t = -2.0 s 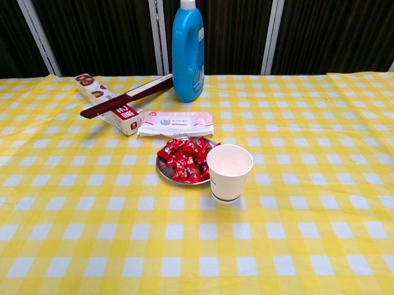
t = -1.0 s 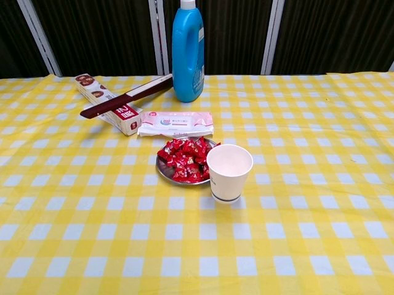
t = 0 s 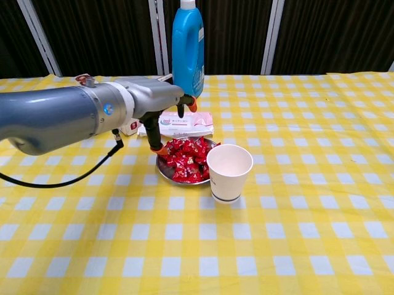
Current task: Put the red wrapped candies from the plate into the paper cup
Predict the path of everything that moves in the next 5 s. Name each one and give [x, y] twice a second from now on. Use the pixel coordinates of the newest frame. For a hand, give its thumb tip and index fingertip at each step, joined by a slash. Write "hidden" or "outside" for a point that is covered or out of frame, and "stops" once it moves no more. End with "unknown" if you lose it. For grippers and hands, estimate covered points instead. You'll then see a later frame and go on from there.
white paper cup: [229, 173] [229, 173] [229, 173] [229, 173] [229, 173] [229, 173] [238, 172] [233, 176] stops
red wrapped candy: [195, 149] [195, 149] [195, 152] [195, 138] [201, 111] [241, 134] [244, 151] [238, 182] stops
red wrapped candy: [173, 160] [171, 160] [168, 163] [165, 163] [165, 163] [165, 163] [165, 163] [165, 163] [165, 163] [165, 163] [160, 168]
robot hand with orange fingertips: [167, 153]/[195, 111] [187, 170]/[210, 135] [190, 166]/[201, 145] [192, 147]/[197, 134] [201, 119]/[204, 107] [240, 143]/[246, 132] [244, 147]/[257, 124] [225, 133]/[238, 110] [187, 150]/[203, 124] [170, 164]/[186, 139] [175, 168]/[185, 147]

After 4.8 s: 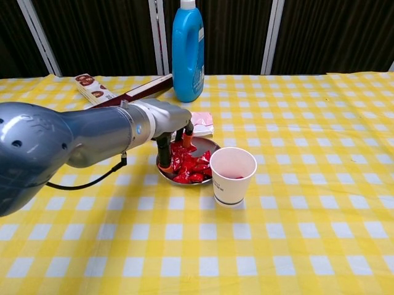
red wrapped candy: [177, 151] [179, 147] [182, 137] [203, 126] [235, 141] [238, 167] [233, 177] stops
red wrapped candy: [182, 178] [187, 176] [190, 175] [190, 175] [190, 175] [190, 175] [190, 175] [190, 175] [190, 175] [191, 175] [191, 157]
red wrapped candy: [165, 163] [152, 174] [144, 181] stops
red wrapped candy: [177, 162] [171, 163] [170, 166] [174, 169] [174, 169] [174, 169] [174, 169] [174, 169] [174, 169] [173, 169] [170, 167]
red wrapped candy: [196, 178] [201, 176] [204, 175] [204, 175] [204, 175] [204, 175] [204, 175] [204, 175] [204, 175] [204, 175] [201, 175]
robot hand with orange fingertips: [173, 171]/[186, 147] [178, 162]/[184, 147] [184, 147]/[185, 137] [207, 134]/[207, 124] [238, 149]/[238, 139] [246, 159]/[252, 145] [223, 135]/[235, 115] [203, 146]/[218, 121] [190, 166]/[205, 139] [190, 175]/[199, 155] [188, 165]/[191, 155]

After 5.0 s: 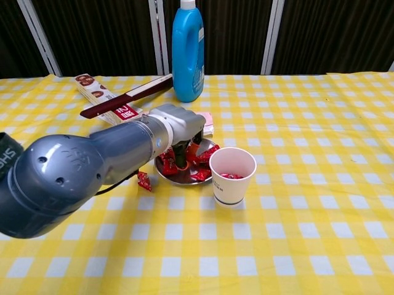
red wrapped candy: [191, 157] [193, 127] [215, 130] [227, 161] [227, 170] stops
red wrapped candy: [198, 160] [196, 162] [196, 162] [196, 162] [196, 162] [196, 162] [196, 162] [197, 163] [201, 167] [196, 156] [195, 136]
red wrapped candy: [170, 167] [170, 167] [170, 167] [170, 167] [170, 167] [170, 167] [170, 167] [170, 167] [171, 167] [173, 169] [178, 168]
red wrapped candy: [201, 175] [201, 175] [201, 175] [201, 175] [201, 175] [201, 175] [201, 175] [201, 175] [203, 176] [192, 178] [190, 176]
robot hand with orange fingertips: [188, 165]/[191, 155] [193, 132]/[193, 122] [215, 137]/[215, 127] [228, 160]/[233, 147] [241, 147]/[251, 131] [210, 136]/[225, 113] [196, 151]/[212, 125] [192, 170]/[207, 145] [196, 178]/[205, 161] [190, 163]/[195, 151] [190, 142]/[193, 132]

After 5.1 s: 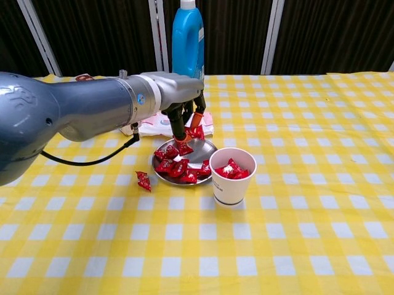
red wrapped candy: [195, 132] [225, 141] [241, 153] [238, 164] stops
red wrapped candy: [143, 181] [143, 181] [143, 181] [143, 181] [143, 181] [143, 181] [143, 181] [140, 180] [136, 177] [151, 138] [211, 139]
robot hand with orange fingertips: [191, 138]/[193, 127] [219, 149]/[224, 136] [234, 155]/[244, 139] [217, 139]/[230, 119] [150, 144]/[169, 124] [124, 169]/[142, 150] [127, 183]/[142, 167] [136, 187]/[145, 177] [136, 184]/[143, 177] [153, 145]/[158, 137] [213, 147]/[218, 138]

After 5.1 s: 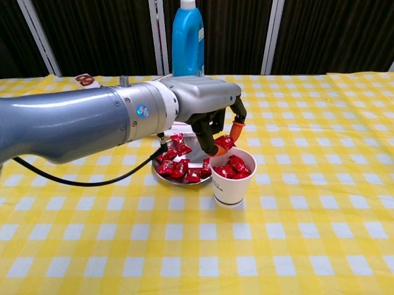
red wrapped candy: [225, 142] [230, 145] [228, 152] stops
red wrapped candy: [180, 168] [180, 168] [180, 168] [180, 168] [180, 168] [180, 168] [179, 166] [178, 162] [177, 160] [177, 165] [179, 162]
robot hand with orange fingertips: [227, 150]/[232, 141] [231, 155]/[237, 139] [239, 153]/[247, 133] [239, 143]/[249, 120] [198, 136]/[211, 112] [165, 157]/[177, 136] [171, 170]/[180, 154] [178, 168]/[182, 159] [177, 166]/[178, 160] [169, 168]/[171, 161] [172, 164]/[172, 157]

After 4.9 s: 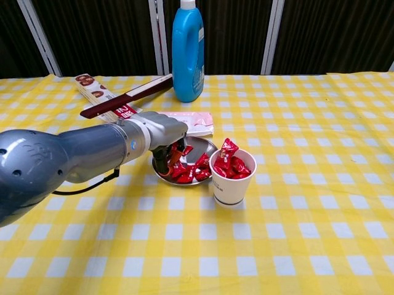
red wrapped candy: [227, 151] [227, 151] [227, 151] [225, 155] [223, 158] stops
red wrapped candy: [178, 169] [183, 133] [226, 109] [240, 142] [245, 161] stops
red wrapped candy: [186, 175] [186, 174] [187, 174] [187, 174] [187, 174] [187, 174] [187, 174] [187, 174] [190, 170] [193, 154] [222, 149]
robot hand with orange fingertips: [171, 171]/[171, 164] [177, 135]/[176, 129] [219, 112]/[217, 105] [232, 144]/[231, 137] [239, 147]/[243, 139] [199, 123]/[205, 111] [177, 149]/[189, 133] [174, 177]/[189, 160] [186, 177]/[195, 166] [189, 161]/[196, 151] [219, 158]/[225, 145]

